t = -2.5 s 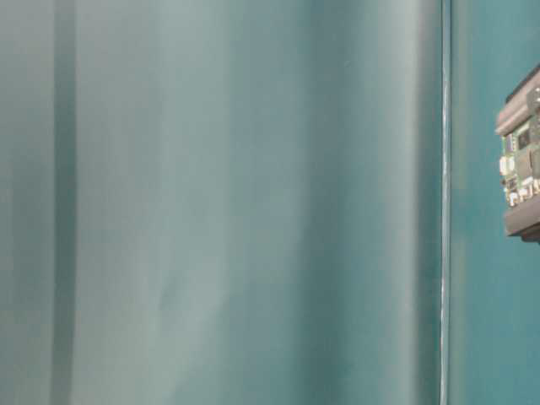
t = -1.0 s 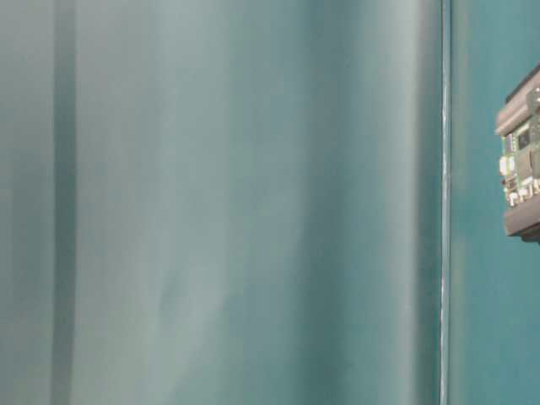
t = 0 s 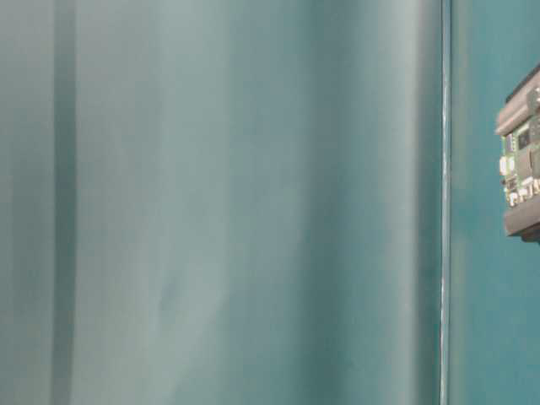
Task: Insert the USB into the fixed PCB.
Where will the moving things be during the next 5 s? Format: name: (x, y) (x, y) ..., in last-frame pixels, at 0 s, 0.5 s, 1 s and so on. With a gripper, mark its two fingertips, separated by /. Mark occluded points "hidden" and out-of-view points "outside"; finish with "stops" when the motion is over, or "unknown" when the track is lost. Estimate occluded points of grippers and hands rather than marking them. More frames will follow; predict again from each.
right gripper: outside outside outside outside (538, 84)/(538, 83) (538, 85)/(538, 83) (537, 92)/(538, 90) (536, 98)/(538, 96) (535, 100)/(538, 98) (534, 102)/(538, 101) (533, 103)/(538, 104)

